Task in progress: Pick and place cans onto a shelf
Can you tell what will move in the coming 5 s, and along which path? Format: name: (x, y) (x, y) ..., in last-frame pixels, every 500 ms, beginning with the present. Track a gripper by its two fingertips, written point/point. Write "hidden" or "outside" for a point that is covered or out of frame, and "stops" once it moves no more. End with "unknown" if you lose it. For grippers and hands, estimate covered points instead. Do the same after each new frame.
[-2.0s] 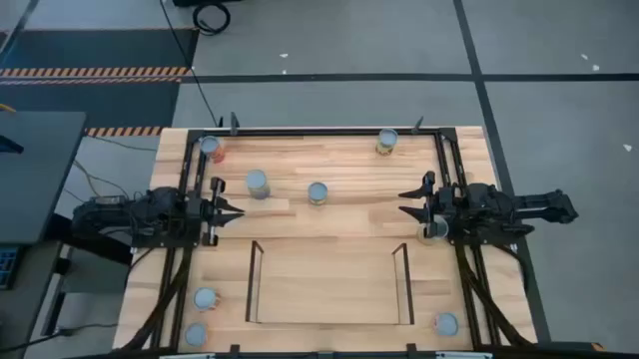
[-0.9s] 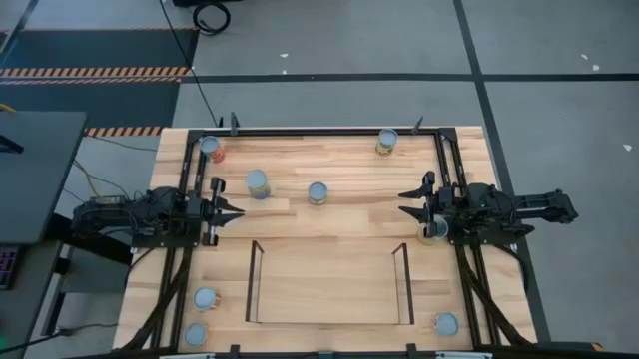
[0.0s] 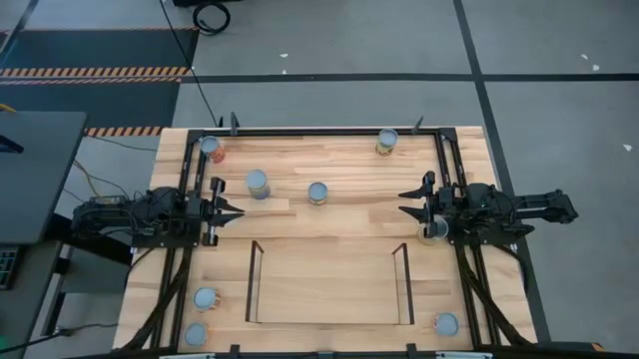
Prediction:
robot's left gripper: (245, 212)/(245, 214) (245, 212)/(245, 214) (245, 212)/(245, 214) (245, 205)/(244, 207) (258, 178)/(259, 179) (308, 171)/(309, 173) (331, 166)/(337, 181) (352, 183)/(349, 204) (337, 200)/(331, 220) (327, 187)/(328, 206) (329, 185)/(326, 207)

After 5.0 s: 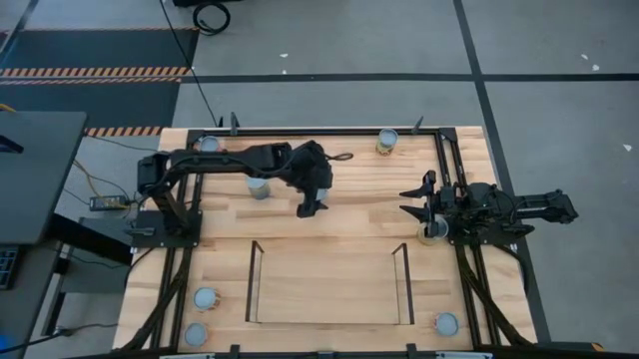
robot's left gripper: (329, 185)/(326, 207) (325, 178)/(321, 199) (325, 182)/(321, 202) (320, 183)/(316, 200) (312, 190)/(319, 207) (298, 248)/(309, 266) (291, 239)/(297, 258) (277, 245)/(282, 265) (281, 250)/(284, 271) stops

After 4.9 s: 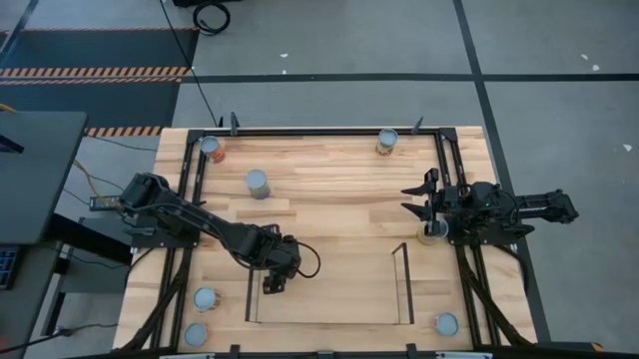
robot's left gripper: (281, 250)/(283, 275) (288, 250)/(288, 278) (240, 267)/(238, 299) (199, 271)/(205, 297) (197, 284)/(194, 311) (200, 284)/(193, 310) (212, 288)/(206, 313) (208, 291)/(203, 311) (214, 287)/(211, 312) (271, 271)/(270, 296) (291, 274)/(291, 297)

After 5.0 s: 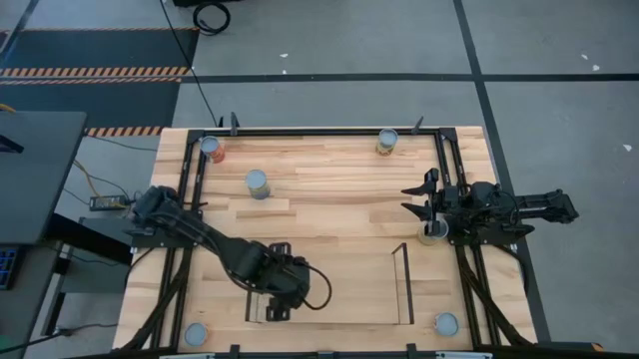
robot's left gripper: (291, 274)/(291, 297) (284, 276)/(285, 299) (281, 284)/(280, 306) (279, 289)/(277, 311) (279, 292)/(277, 314) (279, 290)/(279, 314) (277, 290)/(277, 316) (274, 291)/(275, 317) (280, 279)/(284, 307) (299, 252)/(305, 276) (275, 197)/(282, 211)

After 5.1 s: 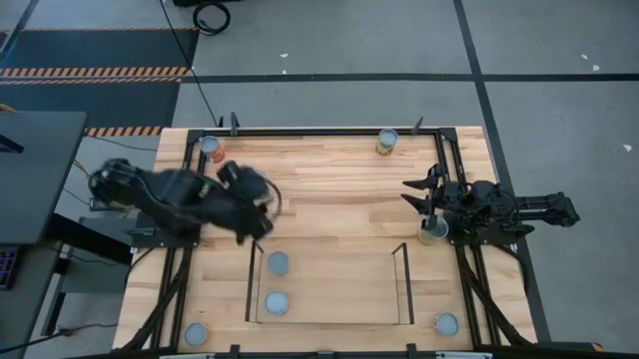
tall can with green-blue label: hidden (258, 184) (258, 184) (258, 185) (262, 185) (265, 186) (268, 186) (288, 187) (314, 221) (323, 261) hidden
robot's left gripper: (266, 187)/(273, 198) (250, 163)/(266, 173) (249, 164)/(270, 173) (243, 169)/(264, 178) (247, 173)/(268, 182) (253, 175)/(274, 185) (255, 178)/(275, 187) (274, 178)/(287, 190) (307, 198)/(313, 220) (318, 265)/(313, 292) (319, 259)/(306, 280)
robot's right gripper: (400, 194)/(402, 183) (401, 193)/(402, 182) (403, 185)/(406, 174) (403, 184)/(406, 173) (403, 184)/(406, 173) (403, 184)/(406, 173) (403, 184)/(406, 173) (404, 183)/(406, 173) (405, 182)/(408, 172) (413, 191)/(412, 179) (400, 208)/(397, 195)

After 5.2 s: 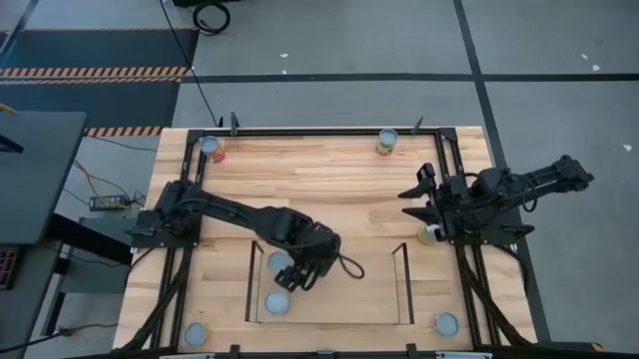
robot's left gripper: (319, 257)/(306, 277) (316, 255)/(301, 276) (315, 253)/(301, 274) (314, 248)/(301, 270) (316, 234)/(306, 260) (285, 174)/(296, 203) (263, 151)/(278, 175) (260, 127)/(274, 151) (261, 116)/(275, 140) (263, 114)/(277, 139) (266, 111)/(279, 136)
robot's right gripper: (400, 211)/(396, 197) (404, 212)/(399, 198) (412, 205)/(405, 193) (411, 201)/(404, 190) (406, 191)/(402, 180) (412, 188)/(415, 174) (431, 205)/(450, 192) (412, 219)/(438, 220) (428, 226)/(455, 232) (417, 220)/(443, 227) (407, 226)/(429, 215)

